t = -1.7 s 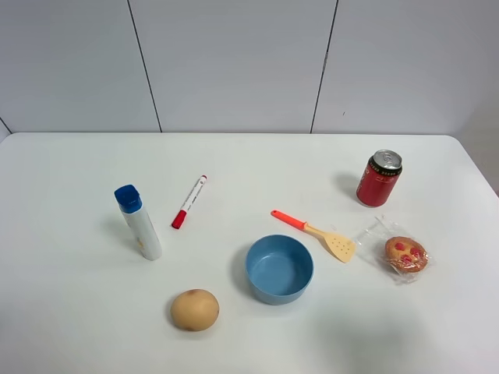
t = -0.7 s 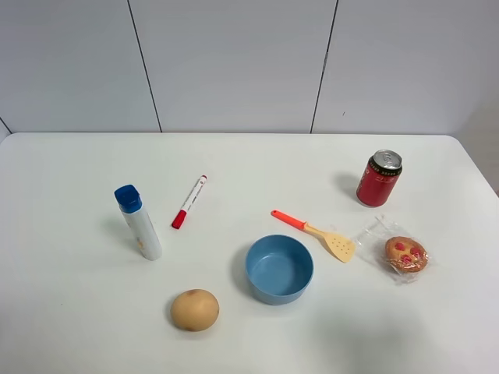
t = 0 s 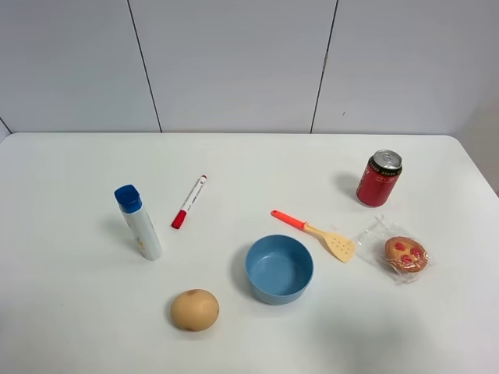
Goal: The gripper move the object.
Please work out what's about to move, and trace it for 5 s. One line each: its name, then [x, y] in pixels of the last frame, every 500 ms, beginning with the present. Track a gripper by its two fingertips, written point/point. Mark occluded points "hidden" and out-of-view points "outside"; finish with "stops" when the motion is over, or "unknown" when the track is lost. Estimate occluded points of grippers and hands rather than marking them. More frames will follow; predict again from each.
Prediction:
black robot gripper: outside outside outside [462, 157]/[497, 157] [434, 180]/[497, 180] [424, 215]/[497, 214] [415, 244]/[488, 244] [402, 250]/[471, 251] [402, 237]/[467, 233] [390, 252]/[450, 250] [383, 263]/[440, 260]

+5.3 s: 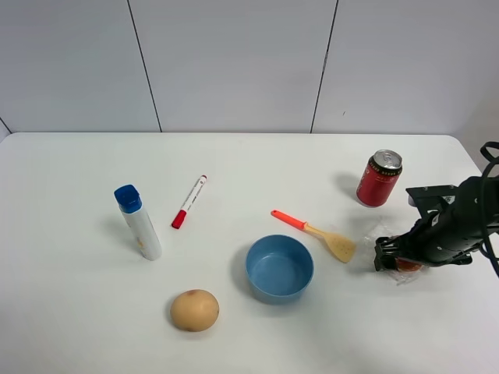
plastic-wrapped fruit tart: [403, 252] [405, 245] [425, 215] [415, 148] [344, 115] [273, 130] [256, 154] [258, 164] stops
black robot gripper: [378, 270]/[434, 266] [389, 263]/[426, 261] [422, 239]/[447, 238] [424, 182]/[445, 180] [350, 145]/[370, 141] [272, 152]/[292, 147] [253, 172]/[272, 166] [254, 183]/[274, 175] [263, 167]/[297, 153] [272, 150]/[320, 129] [332, 142]/[394, 125]

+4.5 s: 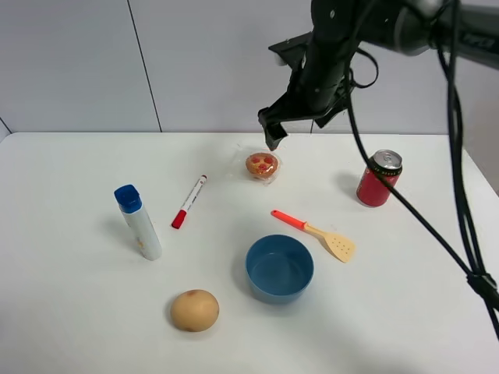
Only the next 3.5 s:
black robot gripper: [272, 150]/[321, 128] [334, 142]/[397, 125] [397, 134]/[473, 122] outside outside outside outside outside

